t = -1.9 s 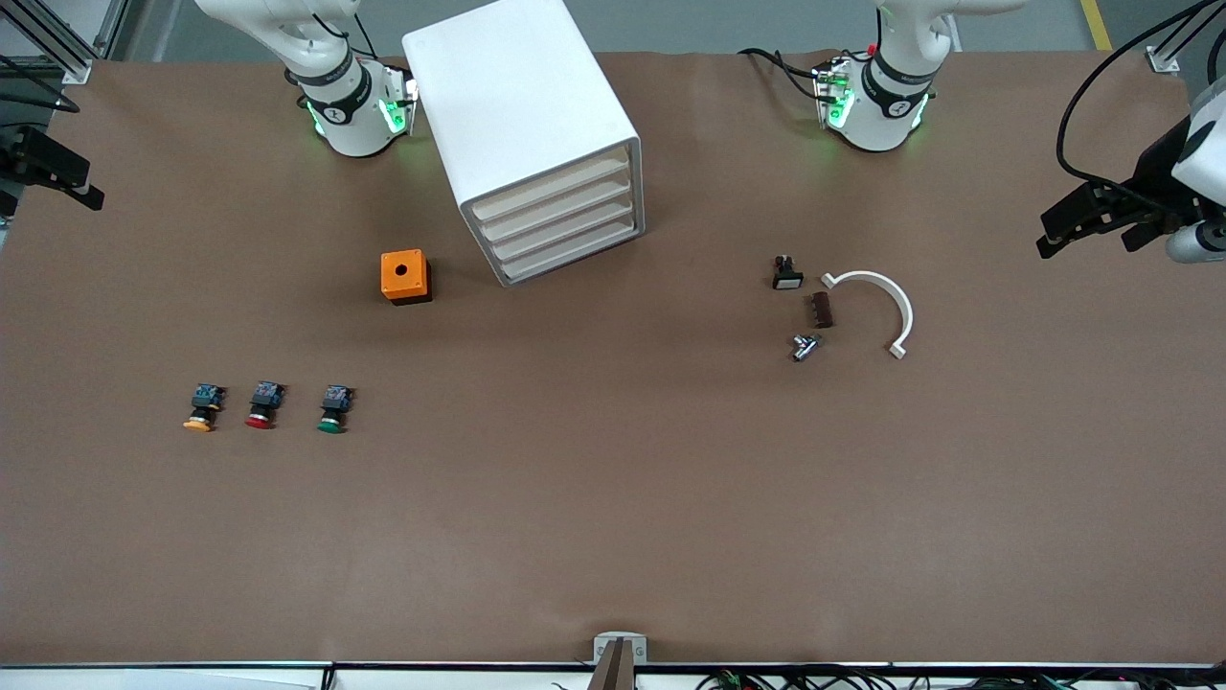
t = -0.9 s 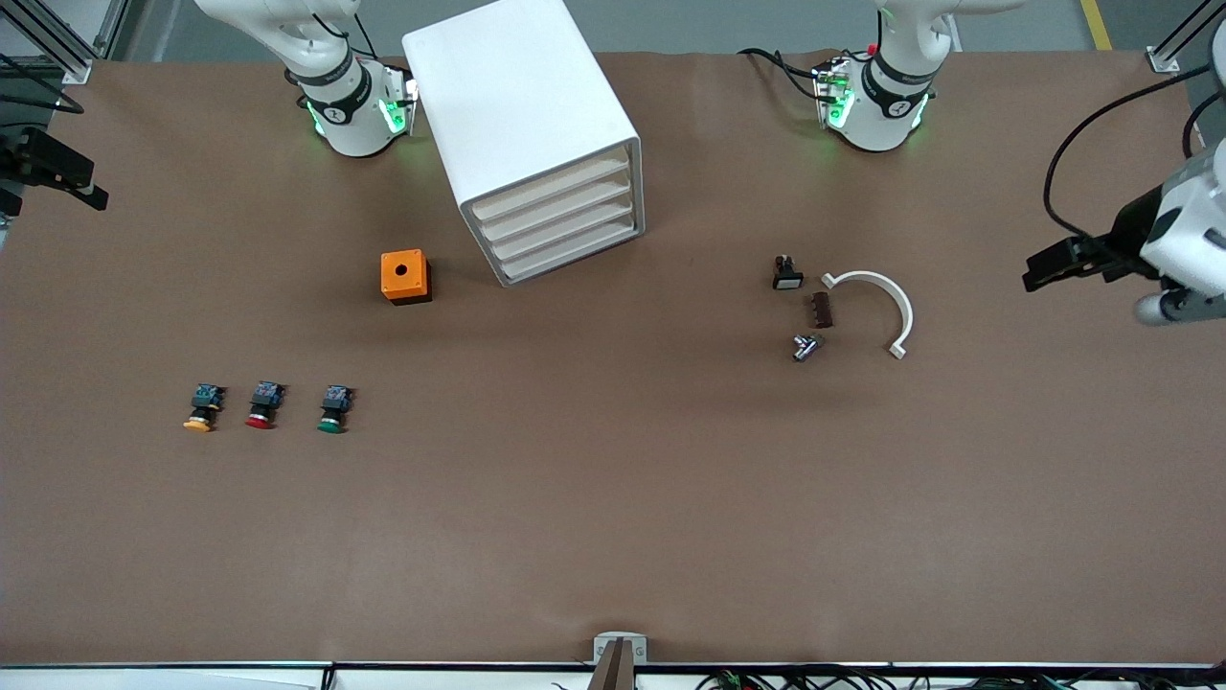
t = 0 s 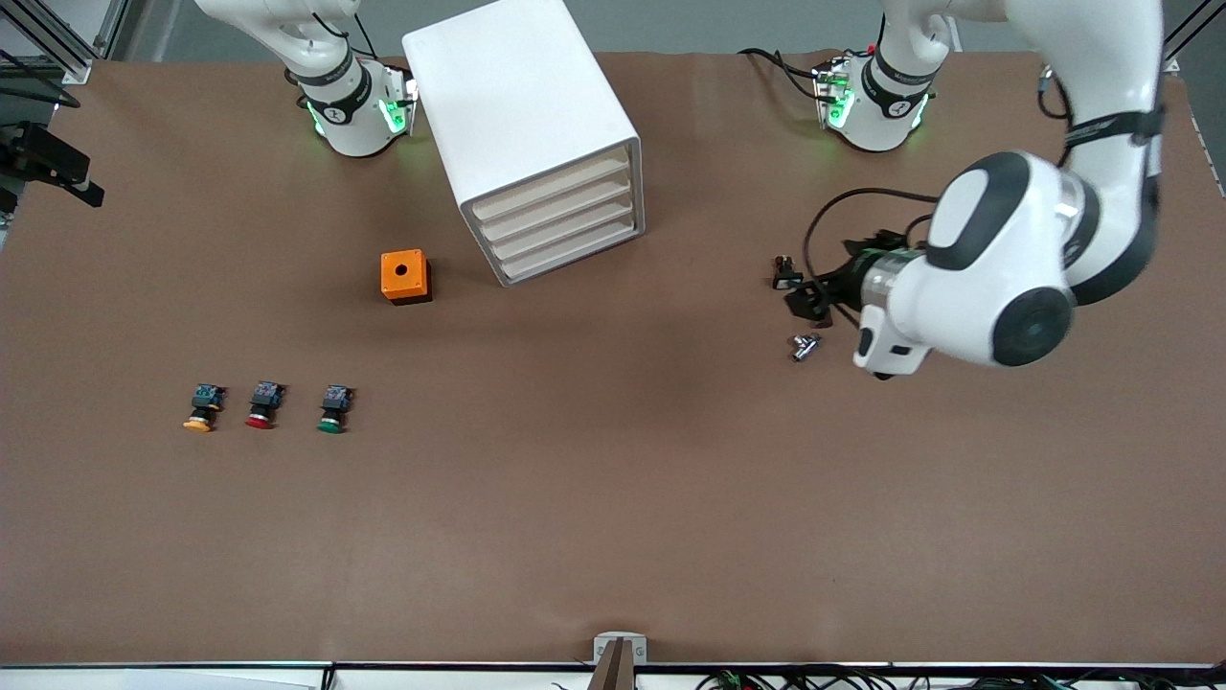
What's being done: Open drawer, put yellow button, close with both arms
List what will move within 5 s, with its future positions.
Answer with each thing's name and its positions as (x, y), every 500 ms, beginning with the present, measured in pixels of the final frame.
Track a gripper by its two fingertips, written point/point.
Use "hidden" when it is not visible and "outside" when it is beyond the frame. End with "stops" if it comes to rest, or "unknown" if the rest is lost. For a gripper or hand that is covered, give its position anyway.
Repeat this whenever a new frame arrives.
white drawer: (523, 107) (523, 107) (523, 107) (523, 107) (523, 107) (523, 107) (523, 108) (533, 134) (550, 175) (559, 196) (559, 197)
robot's left gripper: (795, 285)/(847, 248) (691, 261)/(719, 208) (634, 222)/(645, 176) (611, 205)/(614, 179) (598, 207)/(599, 182) (577, 178)/(578, 157) (574, 169)/(574, 161) (579, 186)/(579, 178) (602, 226)/(601, 216) (619, 251)/(618, 241) (622, 262)/(621, 243)
robot's right gripper: (18, 206)/(99, 200) (20, 204)/(100, 200) (21, 204)/(101, 200) (21, 204)/(102, 200) (65, 251)/(138, 249) (85, 343)/(149, 347) (120, 376)/(176, 380) (159, 394)/(210, 398) (175, 401)/(225, 404) (192, 401)/(225, 402) (204, 394)/(226, 395)

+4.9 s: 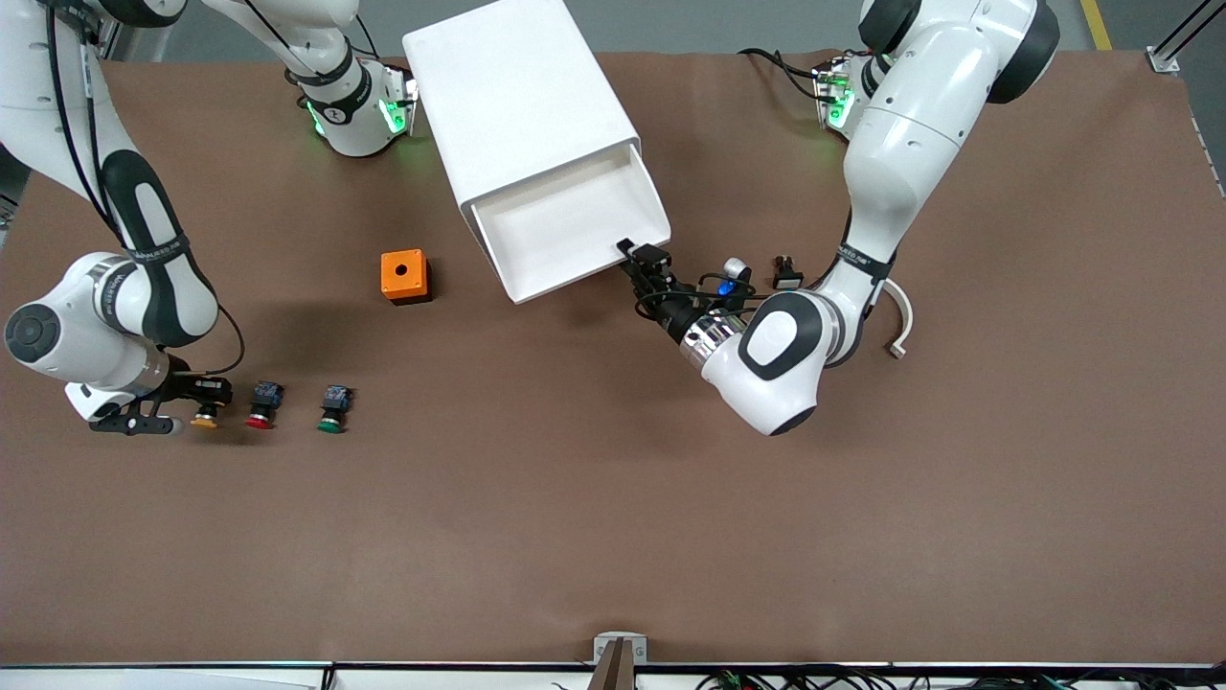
yellow push button: (207, 404) (219, 366) (320, 283) (478, 211) (520, 216) (561, 221) (586, 221) (586, 220) (586, 220) hidden hidden
white drawer: (559, 197) (559, 197) (559, 197) (559, 197) (559, 197) (559, 197) (559, 197) (559, 197) (559, 197) (554, 183) (547, 167)
robot's left gripper: (620, 256)/(619, 242) (623, 288)/(632, 241) (642, 305)/(677, 254) (676, 318)/(724, 278) (691, 349)/(744, 317) (671, 366)/(729, 340) (650, 370)/(707, 347) (615, 339)/(672, 321) (582, 304)/(639, 291) (569, 290)/(625, 275) (557, 276)/(612, 261)
robot's right gripper: (204, 397)/(225, 397) (222, 350)/(243, 356) (330, 264)/(350, 279) (490, 198)/(506, 215) (568, 189)/(582, 207) (587, 203)/(604, 227) (536, 204)/(579, 242) (372, 249)/(435, 274) (169, 285)/(240, 288) (67, 284)/(145, 282) (58, 281)/(134, 280)

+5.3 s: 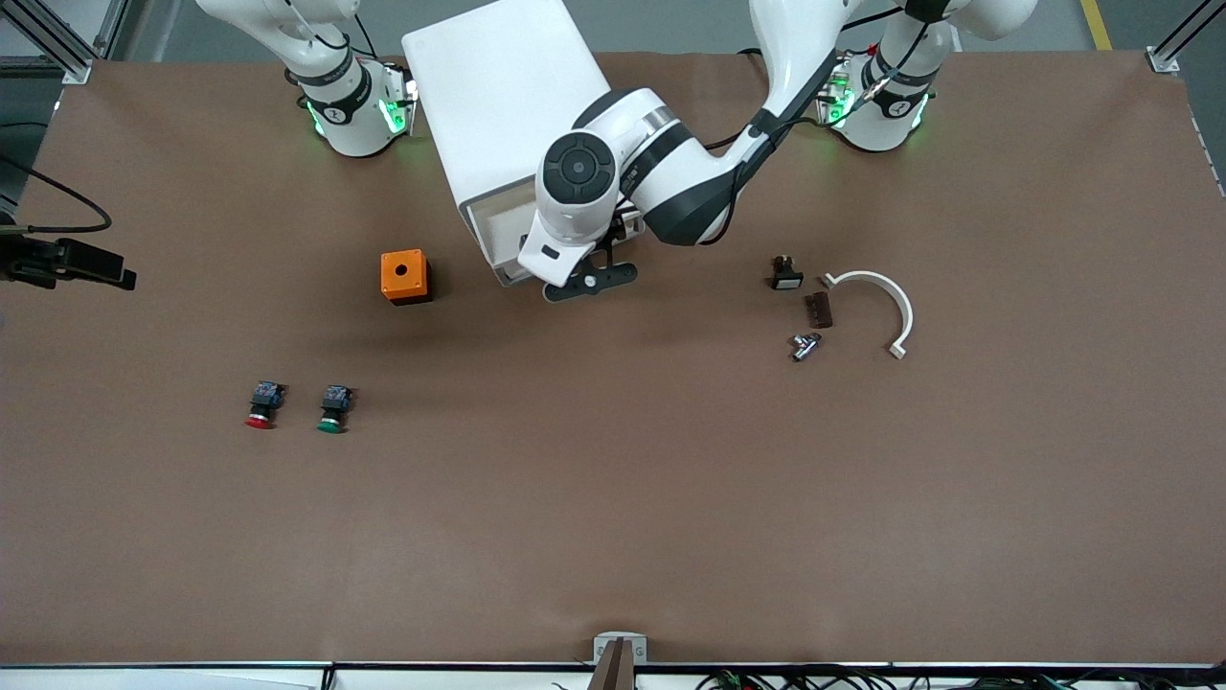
white drawer: (544, 159) (529, 122) (523, 107) stops
robot's left gripper: (542, 255)/(597, 241) (518, 214)/(571, 201) (517, 213)/(569, 199) (546, 265)/(599, 244) (625, 339)/(676, 311) (730, 350)/(789, 324) (879, 291)/(950, 283) (978, 246)/(1049, 242) (1030, 260)/(1107, 253) (1047, 251)/(1128, 246) (1042, 239)/(1123, 235)
robot's right gripper: (56, 281)/(130, 282) (33, 274)/(109, 276) (28, 241)/(105, 241) (41, 211)/(118, 210) (48, 191)/(125, 188) (37, 184)/(114, 182) (27, 190)/(107, 189) stops

